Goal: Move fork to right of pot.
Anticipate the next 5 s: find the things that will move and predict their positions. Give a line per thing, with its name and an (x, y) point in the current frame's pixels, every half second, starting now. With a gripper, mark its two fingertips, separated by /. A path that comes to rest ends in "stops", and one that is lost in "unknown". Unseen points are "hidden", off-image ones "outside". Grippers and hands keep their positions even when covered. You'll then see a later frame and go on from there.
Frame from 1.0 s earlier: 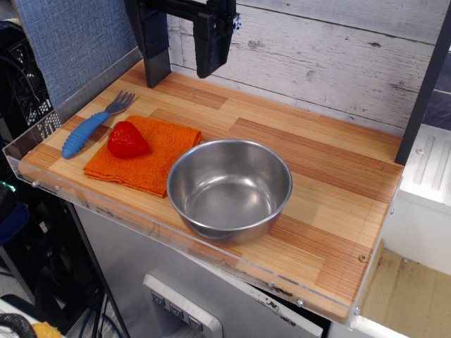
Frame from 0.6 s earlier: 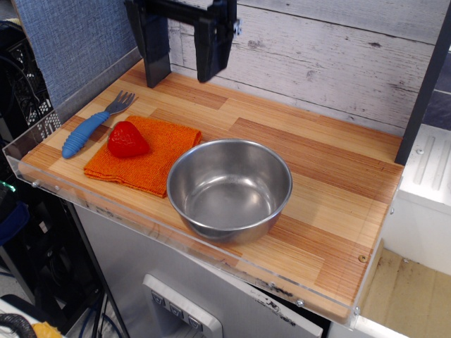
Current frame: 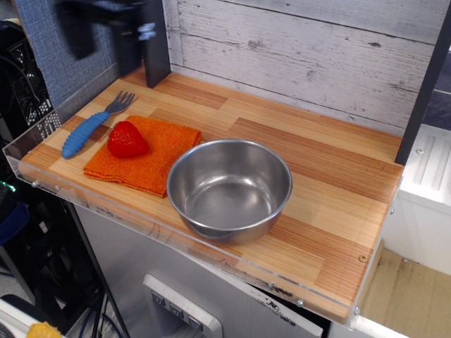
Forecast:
blue-handled fork: (94, 124) (94, 124) (94, 124) (94, 124) (94, 124) (94, 124) (94, 124) (97, 125) (107, 130) (107, 126) (147, 74)
red toy strawberry: (127, 141) (127, 141) (127, 141) (127, 141) (127, 141) (127, 141) (129, 142) (135, 145) (139, 147) (145, 158) (143, 157)
orange cloth: (144, 154) (144, 154) (144, 154) (144, 154) (144, 154) (144, 154) (145, 155) (147, 156) (148, 157) (149, 163) (149, 165)
black robot gripper: (83, 55)/(128, 72) (26, 65)/(71, 79) (30, 87)/(74, 98) (33, 108)/(78, 117) (49, 122)/(92, 132) (58, 129)/(98, 140) (61, 132)/(98, 145) (67, 136)/(101, 150) (78, 139)/(101, 148) (77, 139)/(102, 147) (113, 93)/(139, 102)

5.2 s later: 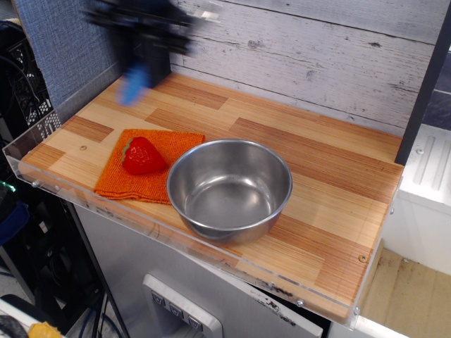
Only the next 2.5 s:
blue-handled fork: (163, 54) (307, 90) (339, 133) (342, 152) (334, 156) (323, 171)
black robot gripper: (127, 75)/(154, 84) (280, 113)/(310, 118) (315, 155)/(349, 161) (317, 174)/(352, 179) (309, 179)/(342, 184) (304, 177)/(356, 186)

